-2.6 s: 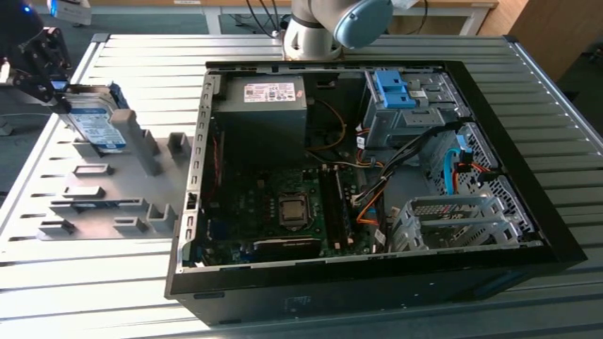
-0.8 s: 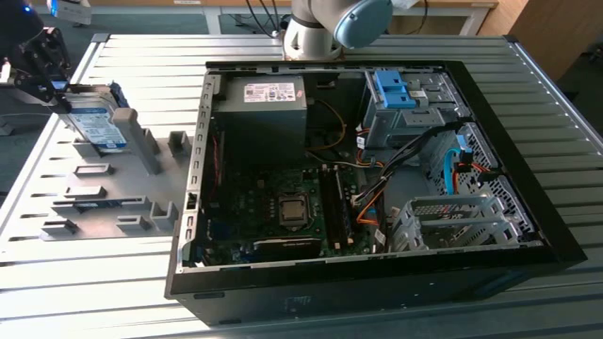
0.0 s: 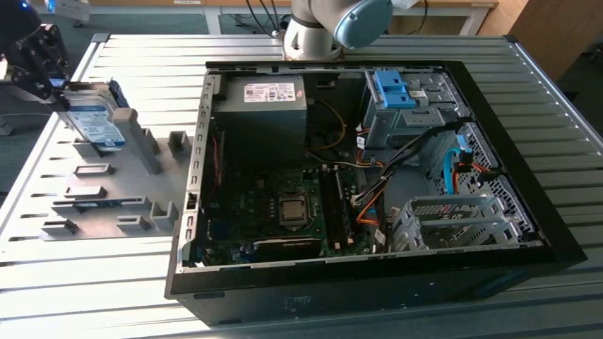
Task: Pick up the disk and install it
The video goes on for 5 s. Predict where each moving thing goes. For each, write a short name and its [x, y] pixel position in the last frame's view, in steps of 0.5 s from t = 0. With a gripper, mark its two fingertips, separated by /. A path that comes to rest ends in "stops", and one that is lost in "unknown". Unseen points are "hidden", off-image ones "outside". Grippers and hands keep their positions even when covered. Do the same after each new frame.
hard disk in blue caddy: [93, 117] [92, 113] [90, 110] [88, 106] [86, 103] [84, 100] [82, 96] [80, 93] [78, 89] [76, 86] [74, 81]
gripper: [73, 99]/[66, 111] [71, 96]/[64, 108] [68, 92]/[61, 104] [65, 88]/[58, 100] [62, 84]/[55, 96] [59, 80]/[52, 92] [57, 77]/[49, 89] [54, 73]/[47, 85] [51, 69]/[43, 81] [48, 64]/[40, 76] [45, 59]/[36, 71]

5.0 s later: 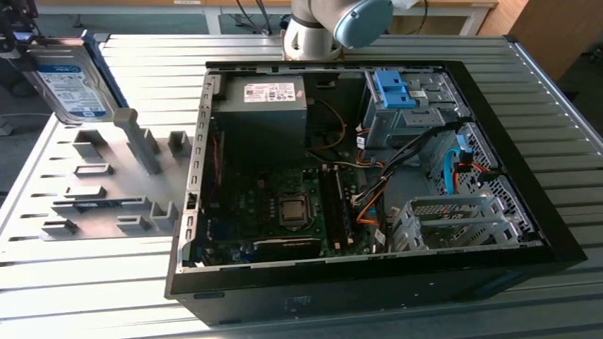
hard disk in blue caddy: [74, 81] [71, 76] [67, 71] [64, 65] [60, 58] [56, 51] [52, 45] [48, 38] [45, 31] [40, 24] [39, 22]
gripper: [45, 59]/[36, 71] [41, 54]/[32, 66] [37, 48]/[28, 60] [32, 41]/[23, 54] [28, 35]/[18, 47] [22, 26]/[11, 38] [16, 19]/[6, 31] [11, 11]/outside [5, 3]/outside outside outside

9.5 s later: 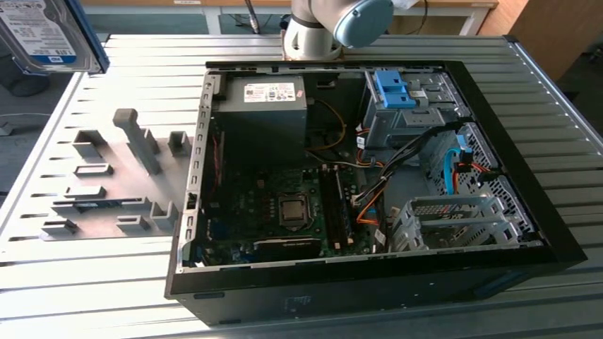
hard disk in blue caddy: [41, 17] [38, 17] [35, 16] [35, 16] [39, 17] [43, 18] [46, 19] [52, 19] [58, 19] [65, 19] [71, 19]

